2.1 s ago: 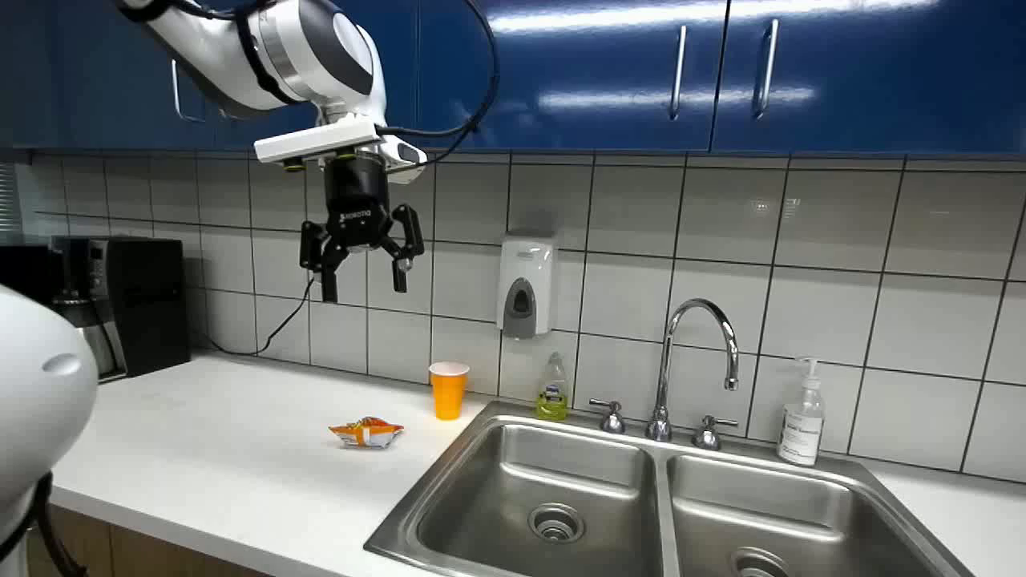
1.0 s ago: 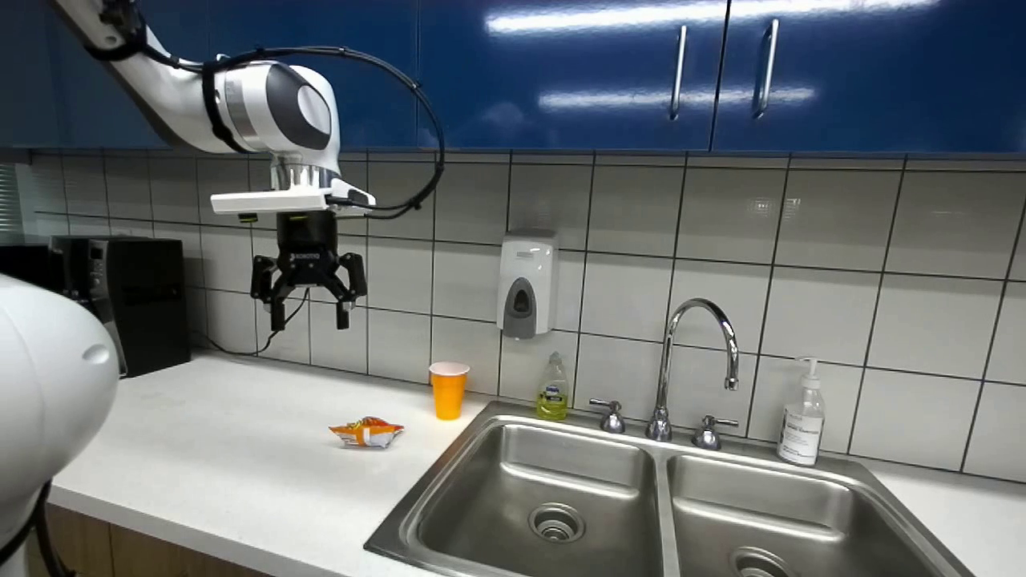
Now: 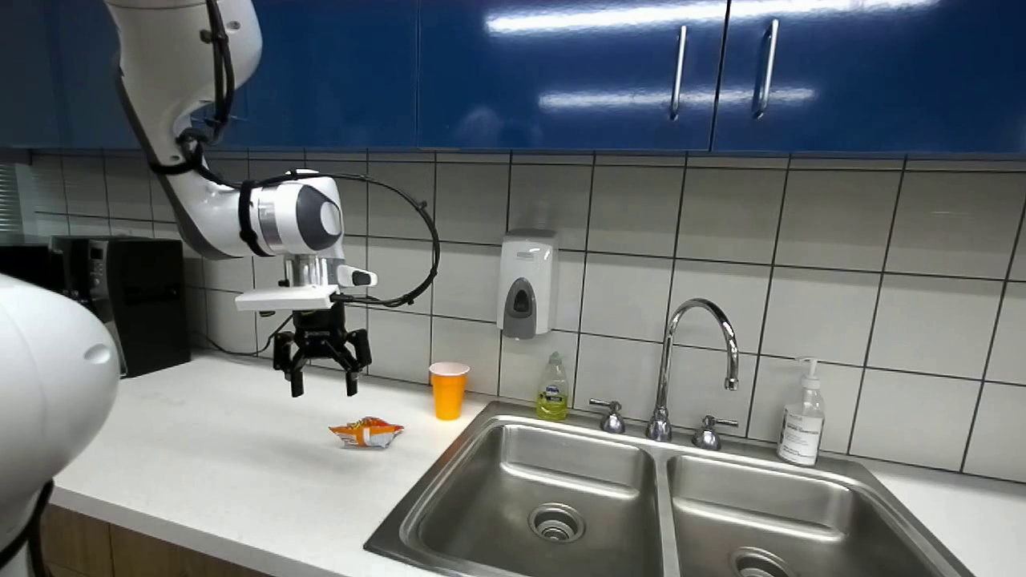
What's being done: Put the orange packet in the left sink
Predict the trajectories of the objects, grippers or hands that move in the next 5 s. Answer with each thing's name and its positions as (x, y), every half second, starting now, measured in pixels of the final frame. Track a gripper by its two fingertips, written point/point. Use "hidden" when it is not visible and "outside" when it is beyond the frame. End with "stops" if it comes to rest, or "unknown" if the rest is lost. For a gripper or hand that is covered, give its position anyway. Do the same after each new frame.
gripper: (352, 394)/(300, 396) (364, 397)/(316, 401) (367, 401)/(321, 404) (379, 404)/(336, 408) (384, 411)/(342, 415) (386, 417)/(344, 421) (391, 417)/(350, 421) (384, 424)/(361, 427) (374, 427)/(373, 427) (374, 425)/(374, 426) (378, 411)/(377, 411)

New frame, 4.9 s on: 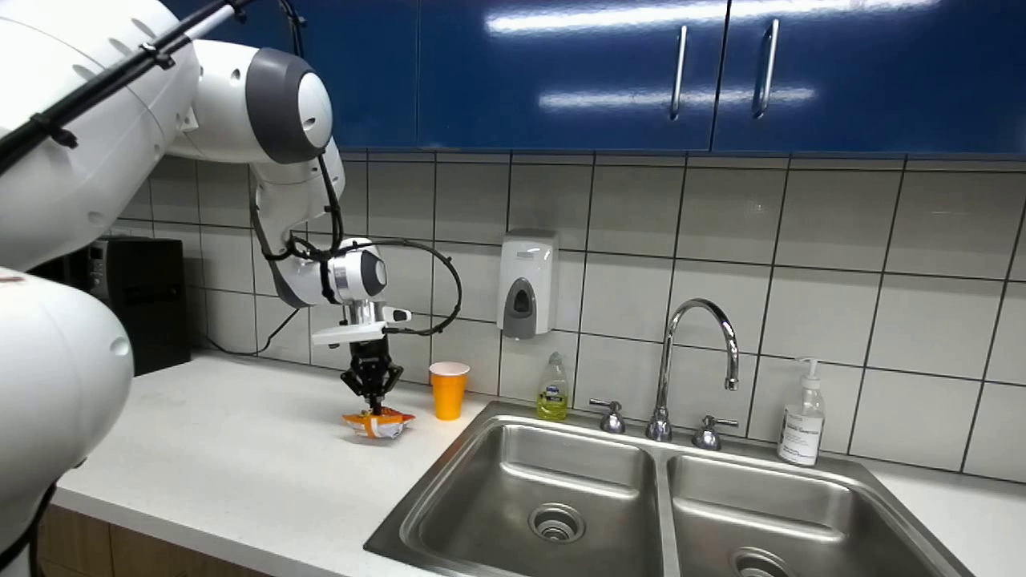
orange snack packet: (378, 423) (400, 420) (422, 417) (445, 417) (475, 428) (500, 449) (514, 472) (515, 497) (516, 525) (515, 551) (516, 563)
gripper: (377, 415)/(376, 415) (384, 404)/(384, 404) (412, 400)/(412, 400) (441, 405)/(441, 405) (469, 416)/(469, 416) (497, 436)/(497, 436) (511, 461)/(510, 460) (510, 485)/(510, 485) (511, 512)/(511, 512) (509, 550)/(509, 550) (511, 558)/(510, 557)

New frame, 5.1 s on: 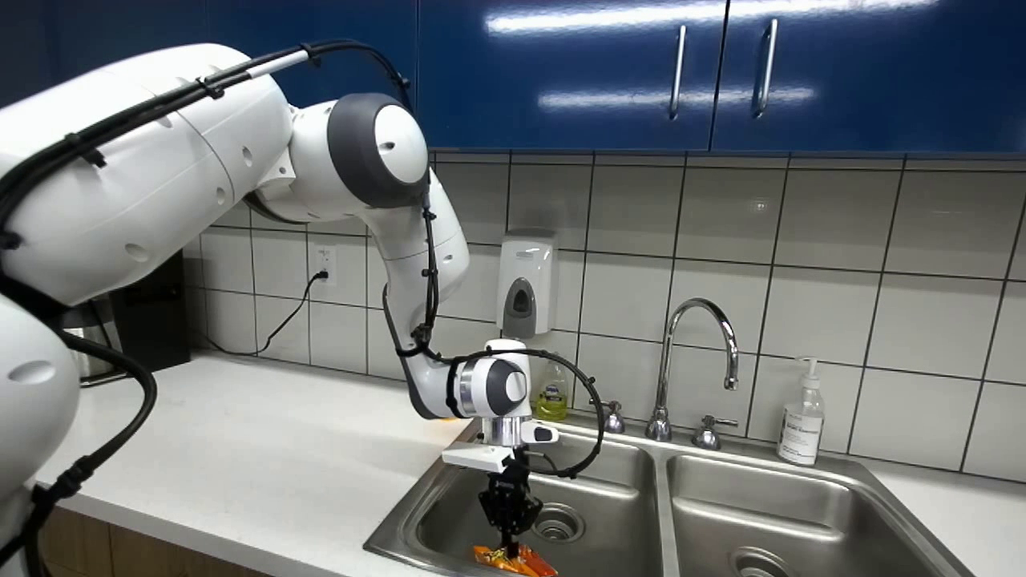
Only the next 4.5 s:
gripper: (512, 558)/(509, 557) (527, 544)/(500, 538) (539, 516)/(501, 508) (543, 487)/(506, 480) (531, 464)/(491, 459) (506, 451)/(465, 445) (467, 450)/(423, 443) (426, 447)/(376, 443) (391, 448)/(337, 445) unknown

